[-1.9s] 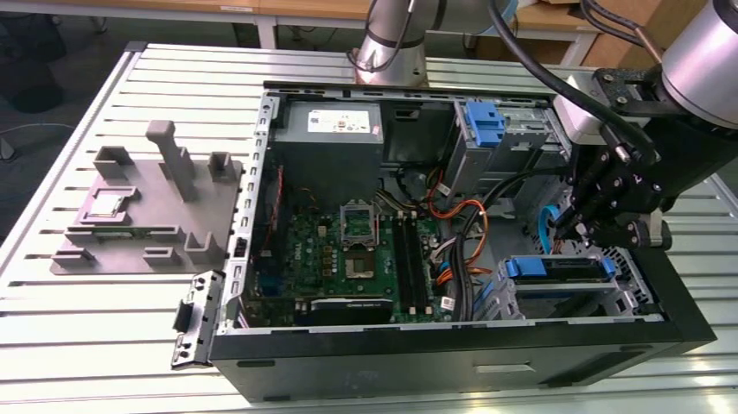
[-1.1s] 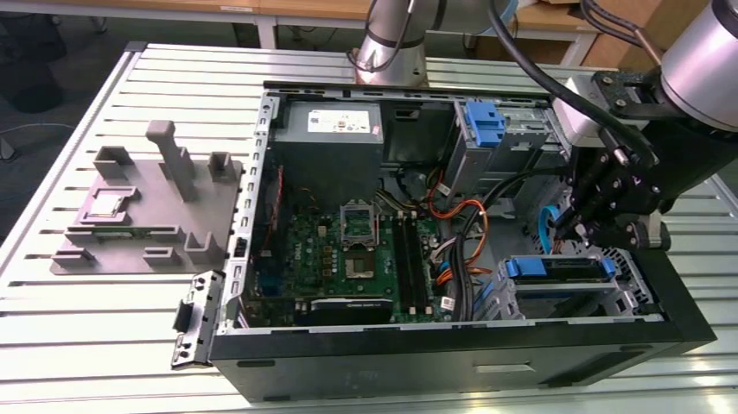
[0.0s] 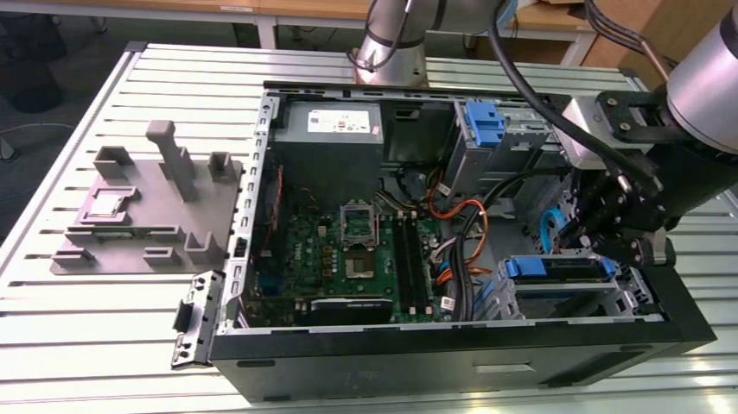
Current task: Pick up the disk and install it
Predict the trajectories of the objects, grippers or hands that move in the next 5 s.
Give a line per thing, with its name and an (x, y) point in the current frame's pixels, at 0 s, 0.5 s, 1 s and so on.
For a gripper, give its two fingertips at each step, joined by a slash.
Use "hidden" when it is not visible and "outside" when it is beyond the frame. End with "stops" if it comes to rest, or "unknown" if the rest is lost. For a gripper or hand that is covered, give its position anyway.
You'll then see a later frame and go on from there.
gripper: (567, 236)/(568, 241) (568, 240)/(570, 246) (569, 245)/(571, 250) (570, 246)/(571, 252) stops

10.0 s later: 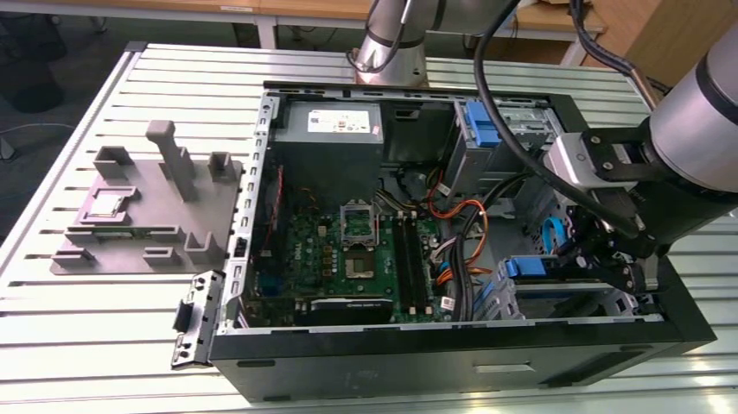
gripper: (566, 256)/(568, 261) (566, 256)/(568, 261) (565, 254)/(568, 264) (566, 251)/(570, 263) (573, 244)/(577, 257) (576, 240)/(581, 252) (575, 236)/(580, 249) stops

